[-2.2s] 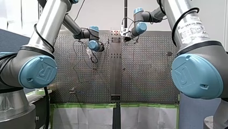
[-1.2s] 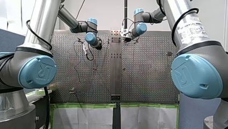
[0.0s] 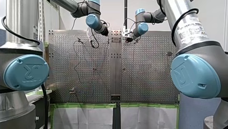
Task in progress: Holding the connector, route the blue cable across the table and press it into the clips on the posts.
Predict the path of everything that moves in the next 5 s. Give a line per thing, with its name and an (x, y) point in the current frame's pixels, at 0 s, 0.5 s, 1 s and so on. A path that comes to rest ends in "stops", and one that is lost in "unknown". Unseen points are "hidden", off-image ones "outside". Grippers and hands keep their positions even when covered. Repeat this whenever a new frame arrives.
robot's left gripper: (107, 32) (117, 29) (119, 35) (119, 37) (117, 39) (118, 46) (116, 46) (116, 47) (115, 50) (116, 56) (117, 66)
robot's right gripper: (127, 41) (127, 41) (127, 41) (127, 41) (127, 41) (127, 41) (127, 41) (126, 41) (127, 46) (129, 51) (132, 57)

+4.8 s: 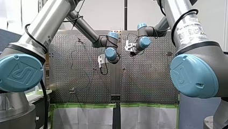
blue cable with connector: (92, 61) (92, 61) (93, 61) (93, 61) (94, 61) (95, 61) (95, 60) stops
robot's left gripper: (116, 61) (118, 68) (119, 71) (120, 70) (120, 71) (121, 69) (118, 68) (117, 69) (120, 69) (124, 67) (123, 68)
robot's right gripper: (131, 54) (133, 64) (135, 74) (136, 74) (139, 71) (140, 70) (140, 70) (139, 66) (139, 68) (141, 68) (142, 68)

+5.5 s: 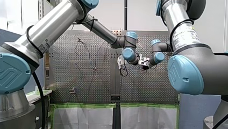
robot's left gripper: (137, 61) (137, 67) (137, 70) (137, 67) (135, 75) (136, 76) (136, 76) (137, 66) (137, 56) (134, 45) (135, 43)
robot's right gripper: (143, 68) (144, 68) (144, 68) (144, 68) (144, 67) (143, 68) (143, 68) (145, 60) (145, 53) (145, 48) (145, 44)

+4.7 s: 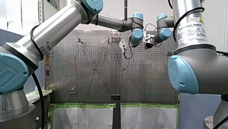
robot's left gripper: (135, 44) (135, 43) (134, 42) (131, 44) (130, 45) (134, 47) (133, 48) (136, 41) (131, 37) (128, 30) (126, 23)
robot's right gripper: (146, 47) (145, 42) (144, 40) (145, 41) stops

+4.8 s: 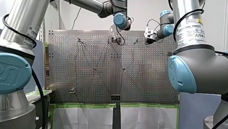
robot's left gripper: (128, 26) (124, 19) (120, 12) (118, 19) (116, 28) (117, 36) (114, 46) (110, 54) stops
robot's right gripper: (146, 42) (145, 42) (144, 42) (143, 42) (143, 42) (143, 42) (142, 42) stops

